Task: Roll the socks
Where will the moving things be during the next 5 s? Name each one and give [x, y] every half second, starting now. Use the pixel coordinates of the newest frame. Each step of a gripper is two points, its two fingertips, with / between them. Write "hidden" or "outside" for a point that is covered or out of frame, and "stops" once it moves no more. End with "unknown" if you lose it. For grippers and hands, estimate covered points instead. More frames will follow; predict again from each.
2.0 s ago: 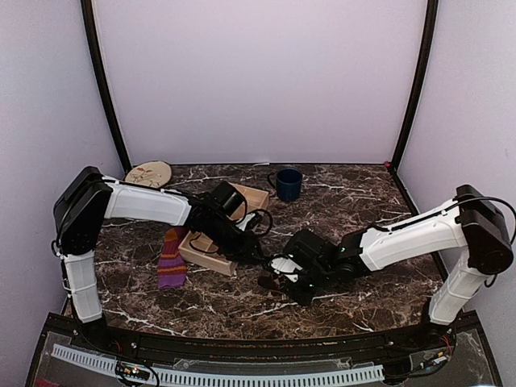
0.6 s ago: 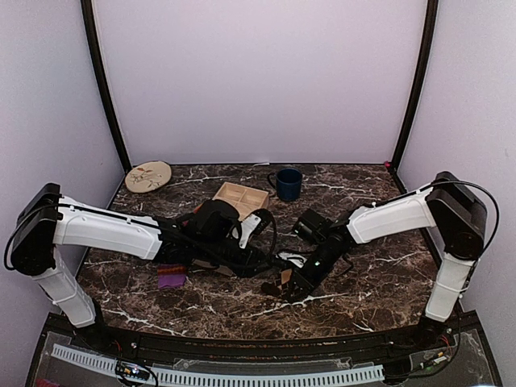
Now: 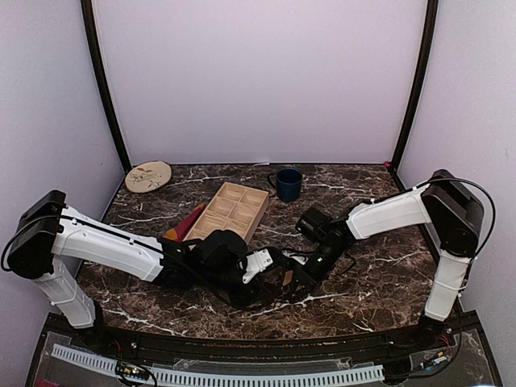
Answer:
brown argyle sock: [290, 280] [291, 280] [292, 280] [292, 280] [292, 280] [292, 280] [292, 280] [294, 281] [300, 284] stops
robot's left gripper: [263, 280]/[270, 294] [269, 281]/[273, 298] [272, 292]/[273, 309] [273, 288]/[274, 305] [276, 287]/[277, 303] [278, 287]/[278, 300] [282, 293]/[282, 295] [283, 294]/[283, 296] stops
robot's right gripper: [290, 299]/[291, 299] [290, 300]/[290, 300] [290, 300]/[290, 300] [290, 301]/[290, 301] [290, 300]/[290, 300] [290, 301]/[290, 301] [291, 301]/[291, 301] [292, 296]/[299, 295] [301, 291]/[309, 290] [308, 290]/[317, 289] [301, 296]/[311, 291]

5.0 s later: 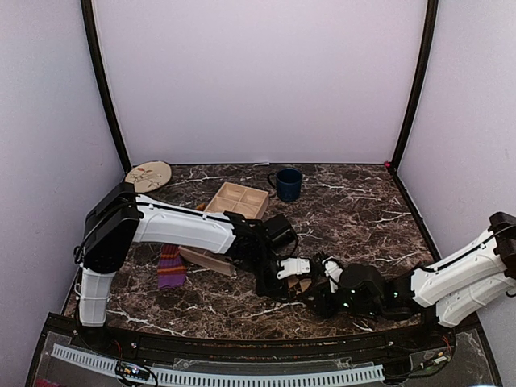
brown argyle sock: [301, 285] [300, 285] [300, 285] [300, 285] [300, 285] [301, 284] [302, 283] [303, 282] [306, 279] [310, 278] [311, 280]
robot's left gripper: [285, 295]/[285, 297] [285, 295]/[285, 297] [286, 295]/[286, 297] [286, 295]/[286, 297] [285, 295]/[285, 296] [284, 291]/[286, 296] [283, 285]/[286, 294] [284, 264]/[289, 273] [280, 275]/[283, 287] [285, 271]/[287, 285] [291, 283]/[292, 296]
robot's right gripper: [301, 297]/[310, 291] [297, 300]/[306, 292] [289, 301]/[296, 293] [290, 299]/[296, 293] [291, 297]/[291, 297] [295, 299]/[295, 299] [301, 297]/[301, 297] [305, 295]/[305, 295] [307, 289]/[308, 289] [312, 296]/[313, 296] [311, 294]/[311, 294]

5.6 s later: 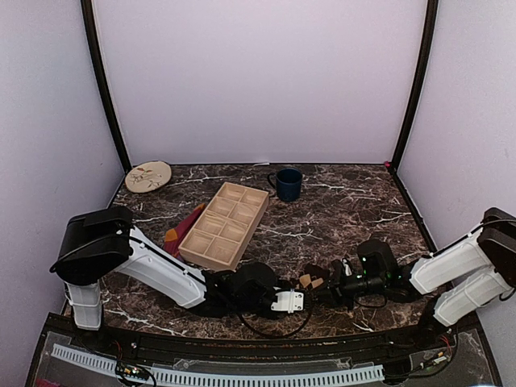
brown argyle sock: [312, 281] [313, 281] [313, 282] [314, 283] [313, 286] [309, 292] stops
robot's left gripper: [295, 286]/[294, 299] [297, 281]/[297, 295] [297, 289]/[296, 303] [298, 294]/[298, 299] [299, 297]/[299, 299] [299, 299]/[298, 302] [297, 303]/[297, 305] [295, 305]/[295, 306] stops
robot's right gripper: [310, 295]/[310, 295] [311, 296]/[311, 296] [311, 298]/[311, 299] [311, 299]/[311, 299] [313, 298]/[313, 298] [314, 287]/[321, 293] [327, 280]/[335, 283] [321, 299]/[331, 296] [305, 305]/[318, 295] [301, 311]/[314, 298] [300, 309]/[313, 296]

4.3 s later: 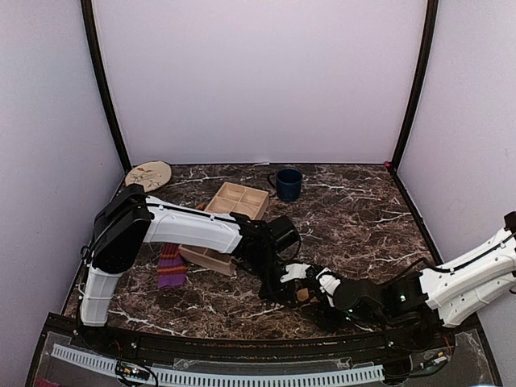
brown argyle sock: [308, 295] [308, 295] [308, 295] [308, 296] [309, 297] [310, 297] [313, 299] [318, 300] [329, 300] [335, 301] [333, 301]
robot's left gripper: [293, 305]/[293, 307] [292, 305]/[291, 307] [291, 305]/[291, 306] [291, 304]/[291, 306] [293, 300]/[294, 306] [290, 295]/[293, 301] [285, 290]/[288, 296] [272, 272]/[276, 278] [287, 282]/[289, 291] [307, 289]/[307, 301] [312, 299]/[309, 312]
robot's right gripper: [302, 310]/[315, 298] [300, 309]/[313, 296] [299, 311]/[309, 300] [302, 310]/[304, 308] [306, 308]/[307, 307] [307, 307]/[308, 306] [309, 306]/[310, 305] [317, 310]/[318, 310] [332, 309]/[332, 309] stops

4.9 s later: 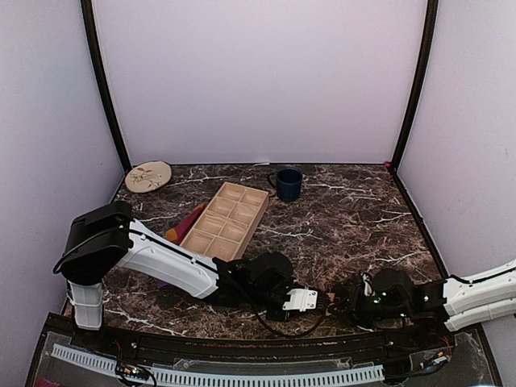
brown argyle sock: [335, 301] [328, 300] [319, 300] [311, 298] [309, 299] [307, 299] [308, 300] [309, 301] [310, 302] hidden [308, 304]
robot's left gripper: [309, 300]/[307, 313] [316, 297]/[313, 310] [306, 296]/[303, 308] [297, 293]/[294, 304] [295, 297]/[291, 309] [301, 294]/[297, 306] [299, 296]/[295, 309] [303, 292]/[299, 304] [300, 304]/[299, 306] [296, 309]/[295, 311] [295, 307]/[295, 309]
robot's right gripper: [330, 310]/[330, 311] [328, 314]/[329, 314] [316, 310]/[317, 311] [313, 309]/[313, 309] [311, 308]/[312, 309] [310, 309]/[311, 310] [310, 310]/[311, 311] [311, 311]/[312, 312] [312, 309]/[316, 310] [317, 299]/[327, 301] [320, 302]/[332, 299]

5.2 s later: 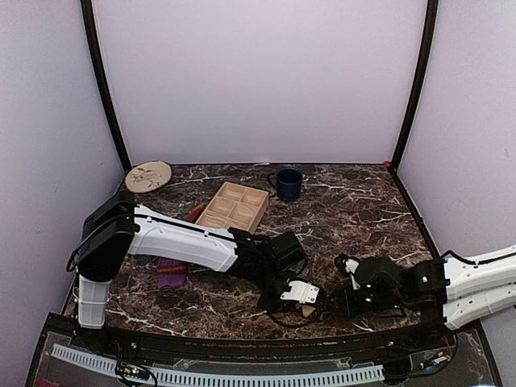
brown argyle sock: [308, 304] [306, 304] [306, 303] [304, 299] [303, 299] [300, 293] [296, 287] [292, 282] [286, 283] [282, 284] [281, 284]
robot's left gripper: [293, 307]/[292, 308] [292, 308]/[292, 310] [291, 309]/[291, 311] [292, 305]/[291, 307] [289, 300]/[289, 302] [281, 282]/[280, 284] [278, 282]/[278, 284] [276, 290]/[276, 291] [274, 295]/[274, 296] stops
robot's right gripper: [324, 303]/[337, 299] [310, 319]/[326, 307] [303, 316]/[323, 298] [313, 301]/[335, 286] [329, 291]/[349, 290] [331, 281]/[343, 289] [310, 294]/[329, 290] [299, 309]/[317, 295] [287, 306]/[303, 288] [286, 298]/[300, 279] [287, 297]/[294, 286]

